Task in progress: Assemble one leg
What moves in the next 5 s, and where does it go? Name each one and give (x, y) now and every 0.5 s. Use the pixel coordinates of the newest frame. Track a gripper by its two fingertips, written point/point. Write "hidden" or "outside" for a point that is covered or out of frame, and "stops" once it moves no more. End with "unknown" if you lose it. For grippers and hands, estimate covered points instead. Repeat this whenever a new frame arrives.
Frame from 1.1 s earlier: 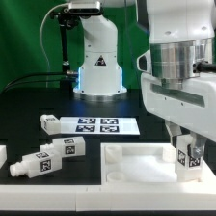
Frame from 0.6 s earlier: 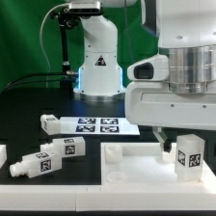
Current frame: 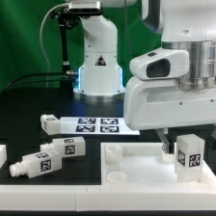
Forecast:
white table leg with tags: (190, 160) (190, 160) (189, 161) (189, 161) (189, 161) (186, 161) (182, 161) (189, 161) (190, 161) (190, 160) (188, 160)
white square tabletop: (156, 165) (156, 165) (156, 165) (156, 165) (156, 165) (155, 165) (152, 165) (155, 165) (156, 164) (156, 162) (155, 162)
gripper: (171, 153)/(212, 149) (181, 151)/(200, 152) (182, 150)/(196, 155) (175, 149)/(201, 157) (162, 153)/(206, 154) (164, 157)/(197, 152) (172, 155)/(190, 154) (183, 152)/(200, 157) (188, 151)/(197, 159) (193, 151)/(193, 159) (195, 152)/(194, 160)

